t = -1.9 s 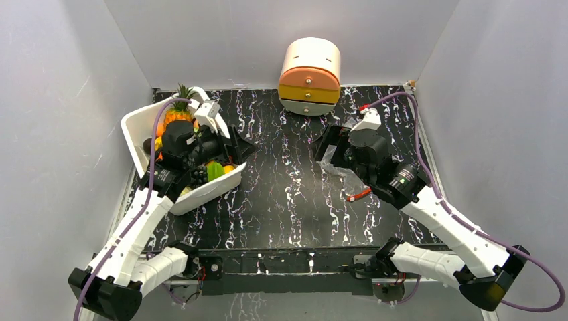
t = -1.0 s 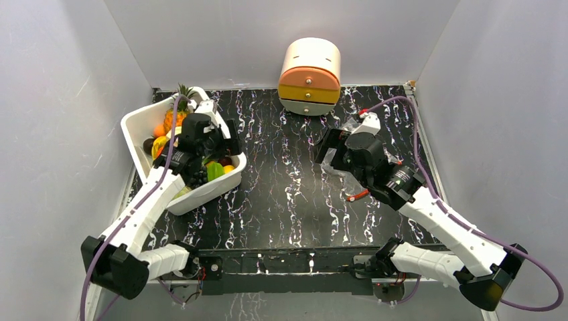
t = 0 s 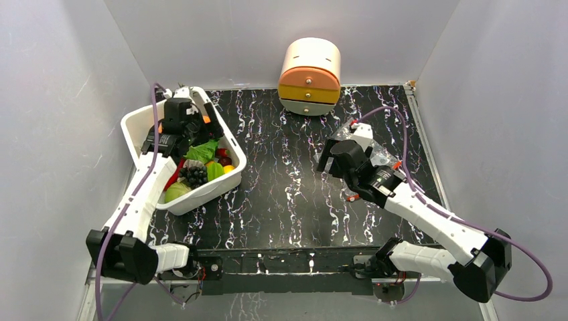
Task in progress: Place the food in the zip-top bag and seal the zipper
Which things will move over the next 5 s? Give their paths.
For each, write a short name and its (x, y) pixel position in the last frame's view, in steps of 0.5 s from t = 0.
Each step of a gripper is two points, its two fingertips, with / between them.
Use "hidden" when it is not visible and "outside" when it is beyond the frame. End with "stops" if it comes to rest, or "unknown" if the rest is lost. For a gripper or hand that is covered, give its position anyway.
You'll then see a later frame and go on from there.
clear zip-top bag with orange zipper: (357, 160) (357, 160) (357, 160) (356, 158) (354, 155) (346, 151) (327, 151) (297, 160) (278, 170) stops
robot's left gripper: (200, 136)/(223, 129) (233, 144)/(254, 147) (240, 153)/(260, 160) (235, 151)/(256, 158) (232, 150)/(254, 156) (239, 151)/(259, 156) (256, 145)/(272, 148) (273, 144)/(286, 141) (280, 143)/(294, 140) (275, 147)/(292, 145) (270, 144)/(284, 143)
robot's right gripper: (322, 159)/(344, 164) (357, 165)/(367, 173) (367, 182)/(373, 193) (366, 181)/(369, 187) (366, 183)/(366, 183) (365, 158)/(365, 158) (332, 149)/(332, 149) (306, 163)/(306, 163) (292, 173)/(292, 173) stops

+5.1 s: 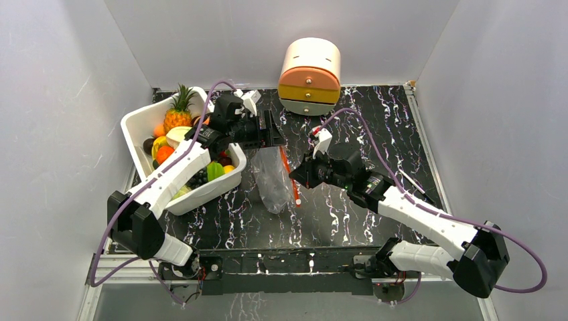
clear zip-top bag with orange zipper: (274, 173) (273, 173) (274, 175) (275, 176) (278, 176) (298, 173) (334, 168) (356, 155) (350, 164) (340, 170) (332, 169)
robot's left gripper: (270, 144)/(286, 142) (271, 144)/(282, 143) (278, 148)/(278, 148) (283, 147)/(283, 147) (285, 148)/(285, 148) (288, 150)/(288, 150) (281, 149)/(293, 153) (249, 135)/(273, 137) (210, 140)/(236, 136) (189, 152)/(210, 136) (182, 154)/(198, 135)
robot's right gripper: (290, 174)/(290, 174) (290, 174)/(290, 174) (289, 171)/(294, 169) (294, 157)/(302, 158) (297, 164)/(297, 164) (329, 149)/(329, 149) (350, 147)/(350, 147) (371, 141)/(371, 141) (339, 158)/(339, 158) (323, 160)/(323, 160) (317, 159)/(317, 159)

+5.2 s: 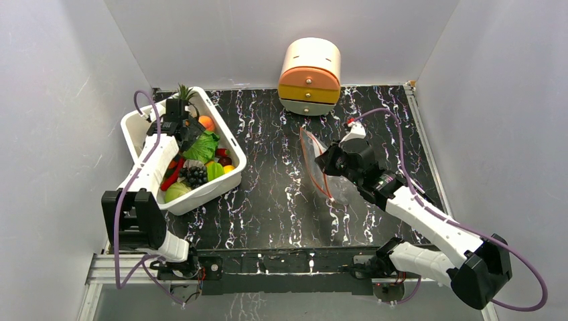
clear zip-top bag with orange zipper: (329, 168) (328, 168) (327, 169) (326, 170) (326, 170) (326, 171) (326, 170) (322, 167) (317, 158) (312, 150) (309, 150)
green toy lettuce: (193, 142) (193, 138) (193, 139) (193, 140) (194, 141) (195, 142) (207, 136) (228, 133) (256, 148) (284, 168) (288, 181)
orange-pink toy peach: (205, 124) (204, 125) (205, 126) (206, 127) (206, 128) (207, 130) hidden hidden hidden hidden (205, 137)
robot's left gripper: (181, 153)/(198, 134) (184, 148)/(198, 129) (184, 143)/(198, 122) (185, 150)/(198, 130) (187, 151)/(196, 137) (189, 152)/(195, 142) (191, 144)/(199, 136) (210, 133)/(217, 127) (247, 136)/(252, 133) (274, 159)/(277, 158) (288, 169)/(289, 170)
robot's right gripper: (317, 159)/(317, 159) (315, 160)/(315, 160) (314, 161)/(314, 161) (314, 163)/(314, 163) (314, 163)/(314, 163) (313, 163)/(313, 163) (313, 164)/(313, 164) (310, 160)/(310, 160) (312, 145)/(312, 145) (309, 140)/(309, 140) (306, 144)/(306, 144)

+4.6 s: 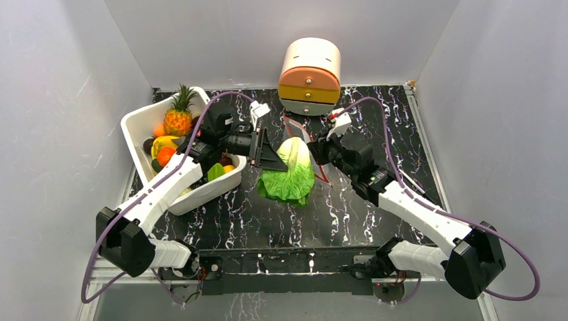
clear zip-top bag with orange zipper: (311, 151) (309, 149) (307, 154) (306, 158) (306, 159) (309, 158) (313, 160) (318, 160) (319, 163) stops
green toy lettuce: (288, 173) (288, 184) (290, 186) (292, 187) (294, 184) (296, 184) (297, 187) (296, 185) (297, 184) stops
robot's left gripper: (285, 167)/(287, 168) (285, 178)/(289, 177) (282, 178)/(287, 178) (289, 180)/(292, 182) (291, 176)/(293, 179) (290, 183)/(294, 184) (288, 185)/(292, 186) (288, 182)/(292, 182) (293, 179)/(295, 179) stops
robot's right gripper: (308, 143)/(308, 143) (307, 144)/(307, 144) (304, 147)/(304, 147) (304, 148)/(304, 148) (307, 153)/(307, 153) (309, 154)/(309, 154) (311, 159)/(311, 159) (315, 160)/(315, 160) (312, 163)/(312, 163) (316, 163)/(316, 163) (309, 164)/(309, 164)

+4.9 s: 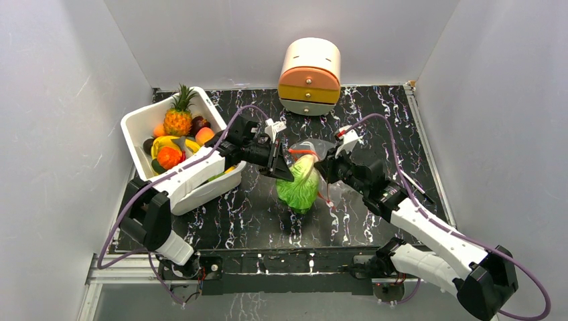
clear zip-top bag with orange zipper: (318, 168) (327, 159) (333, 153) (328, 155) (316, 153) (311, 153) (307, 160) (301, 172) (310, 175) (325, 174) (321, 174)
green toy lettuce: (299, 184) (302, 178) (304, 176) (301, 177) (291, 168) (290, 167) (288, 171) (285, 177) (288, 176) (294, 173) (294, 173)
robot's left gripper: (294, 180)/(295, 180) (297, 173)/(298, 173) (301, 179)/(301, 179) (298, 182)/(298, 182) (288, 170)/(288, 170) (278, 168)/(279, 168) (284, 161)/(285, 161) (274, 158)/(288, 154) (253, 139)/(267, 136) (252, 158)/(259, 156) (269, 157)/(275, 155)
robot's right gripper: (314, 164)/(314, 164) (302, 172)/(302, 172) (310, 168)/(310, 168) (305, 168)/(305, 168) (294, 181)/(294, 181) (291, 184)/(291, 184) (287, 177)/(287, 177) (285, 171)/(285, 171) (290, 162)/(290, 162) (304, 152)/(304, 152) (303, 157)/(303, 157)

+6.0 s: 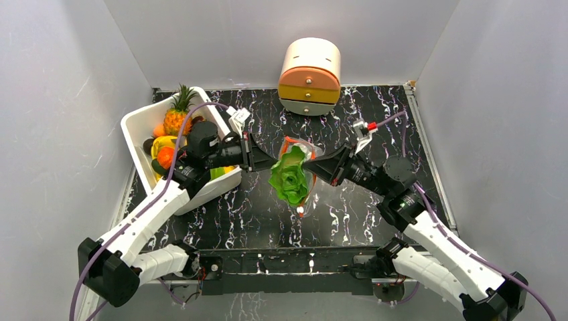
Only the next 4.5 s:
clear zip-top bag with orange zipper: (304, 174) (301, 177) (299, 180) (296, 182) (291, 178) (295, 172) (298, 167) (305, 165) (317, 171) (319, 170)
green toy lettuce: (292, 176) (293, 180) (294, 184) (295, 187) (294, 186) (295, 180) (296, 175) (303, 174) (321, 180) (322, 177)
robot's left gripper: (280, 164)/(280, 164) (277, 162)/(277, 162) (272, 156)/(280, 157) (274, 159)/(288, 162) (260, 156)/(268, 158) (259, 155)/(274, 158) (279, 165)/(279, 165) (302, 146)/(302, 146) (302, 153)/(306, 154) (279, 134)/(293, 137)
robot's right gripper: (302, 164)/(302, 164) (304, 175)/(304, 175) (304, 174)/(304, 174) (297, 168)/(297, 168) (297, 166)/(297, 166) (299, 165)/(299, 165) (302, 160)/(302, 160) (324, 156)/(324, 156) stops

